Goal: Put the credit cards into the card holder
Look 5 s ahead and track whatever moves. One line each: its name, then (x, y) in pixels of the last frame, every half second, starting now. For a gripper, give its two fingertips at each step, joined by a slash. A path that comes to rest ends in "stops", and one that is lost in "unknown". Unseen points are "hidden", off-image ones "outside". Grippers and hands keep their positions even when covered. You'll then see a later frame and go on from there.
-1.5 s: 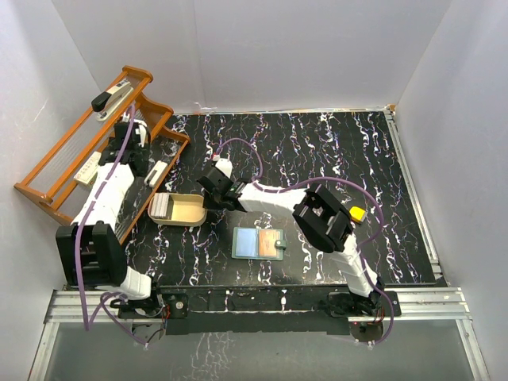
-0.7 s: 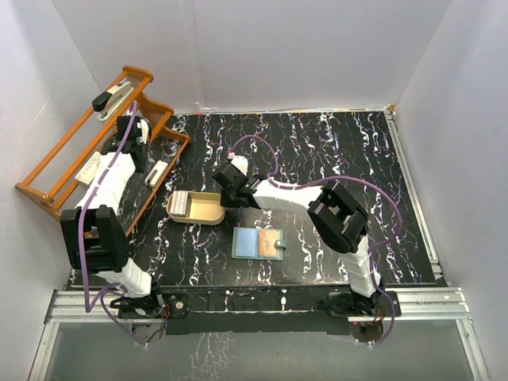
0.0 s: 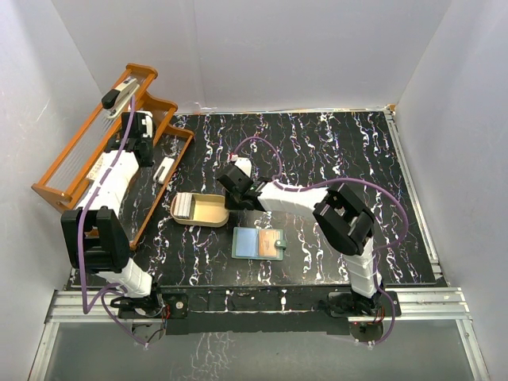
small cream box: (102, 168) hidden hidden hidden hidden (115, 168) stops
robot's left gripper: (138, 163)/(146, 163) (145, 161)/(157, 160) (152, 158)/(171, 155) (167, 170)/(185, 167) (175, 195)/(196, 194) (174, 204)/(197, 205) (172, 206)/(195, 208) (171, 208)/(194, 211) (169, 207)/(191, 210) (170, 206)/(191, 209) (171, 203)/(190, 205)
robot's right gripper: (228, 204)/(231, 204) (230, 205)/(233, 205) (231, 206)/(237, 205) (226, 200)/(240, 199) (232, 199)/(247, 199) (233, 198)/(248, 198) stops

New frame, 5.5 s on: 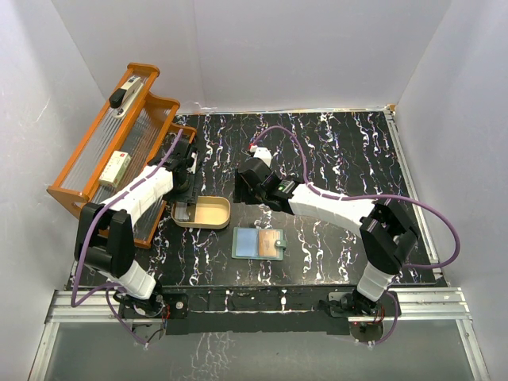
black credit card: (191, 211) (190, 210) (191, 209) (198, 211) (205, 213) stops
robot's left gripper: (174, 202)/(189, 204) (177, 203)/(189, 204) (180, 203)/(187, 203) (181, 203)/(188, 204) (182, 202)/(191, 203) (178, 200)/(191, 201) (167, 205)/(188, 208) stops
robot's right gripper: (235, 195)/(250, 195) (236, 196)/(251, 196) (235, 196)/(251, 196) (234, 198)/(249, 198) (218, 207)/(229, 208) (213, 207)/(224, 208) (219, 210)/(229, 211) stops

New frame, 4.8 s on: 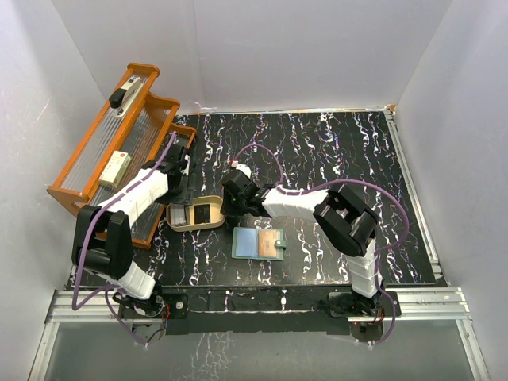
black credit card: hidden (187, 214) (187, 214) (187, 213) (189, 213) (192, 213) (195, 214) (197, 214) stops
robot's left gripper: (166, 203)/(184, 205) (172, 202)/(183, 203) (175, 202)/(183, 203) (177, 202)/(183, 202) (181, 205)/(186, 205) (184, 206)/(187, 206) (185, 206)/(189, 206) (183, 211)/(190, 210) (181, 217)/(192, 215) (160, 208)/(182, 204) (168, 214)/(189, 211)
robot's right gripper: (223, 211)/(227, 211) (223, 210)/(227, 210) (223, 210)/(227, 210) (223, 210)/(227, 210) (223, 210)/(227, 210) (224, 208)/(229, 208) (205, 202)/(211, 201) (209, 214)/(211, 213) stops

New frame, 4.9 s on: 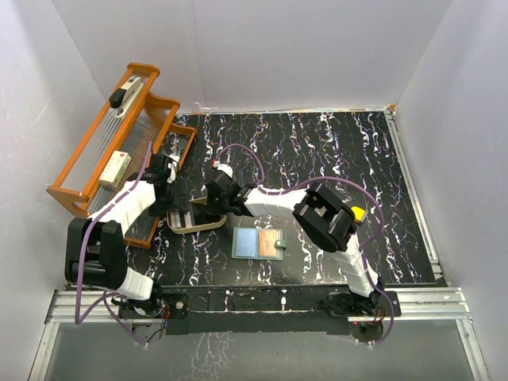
beige oval card tray: (197, 215) (203, 214) (208, 214) stops
black credit card: (210, 214) (216, 213) (221, 213) stops
robot's left gripper: (165, 215)/(186, 212) (178, 211)/(197, 208) (181, 211)/(200, 208) (178, 201)/(198, 199) (175, 207)/(196, 204) (177, 210)/(199, 206) (176, 210)/(198, 206) (177, 212)/(198, 209) (176, 207)/(194, 204) stops

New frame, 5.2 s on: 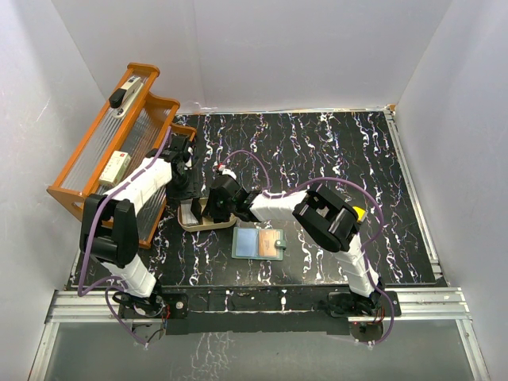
black credit card: (196, 210) (197, 210) (198, 211) (198, 211) (198, 212) (197, 211) (195, 209) (200, 205) (213, 200) (225, 196) (231, 197)
robot's left gripper: (179, 205)/(194, 203) (182, 203)/(196, 201) (189, 199)/(200, 197) (190, 203)/(198, 202) (194, 204)/(196, 204) (193, 200)/(195, 200) (191, 196)/(193, 196) (194, 196)/(196, 196) (210, 189)/(211, 189) (219, 187)/(220, 186) (216, 191)/(222, 187)
robot's right gripper: (203, 214)/(205, 214) (203, 215)/(205, 215) (203, 215)/(205, 215) (203, 215)/(205, 215) (203, 215)/(205, 215) (203, 215)/(205, 215) (211, 215)/(215, 215) (218, 213)/(225, 213) (225, 190)/(236, 192) (223, 190)/(231, 193) (235, 191)/(236, 191)

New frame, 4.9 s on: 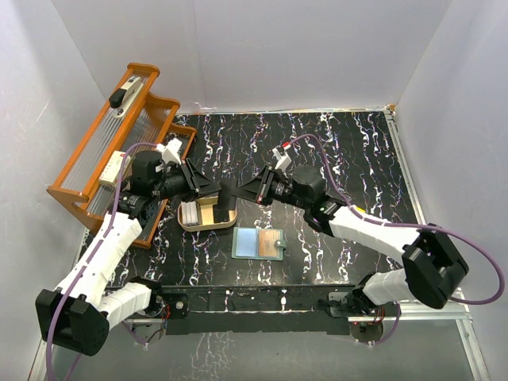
black credit card: (227, 194) (247, 207) (263, 229) (266, 240) (264, 240) (264, 242) (263, 242) (263, 241) (263, 239) stops
robot's left gripper: (218, 189)/(221, 187) (211, 211)/(220, 206) (234, 239)/(238, 239) (231, 251)/(233, 251) (231, 255)/(232, 255) (232, 256)/(234, 256) (234, 256)/(235, 257) (235, 257)/(237, 257) (238, 257)/(240, 257) stops
robot's right gripper: (232, 191)/(233, 191) (251, 205)/(252, 205) (265, 226)/(266, 226) (268, 237)/(270, 237) (266, 237)/(268, 237) (266, 238)/(268, 239) (265, 239)/(266, 240) (265, 238)/(267, 238) (266, 234)/(267, 235) stops

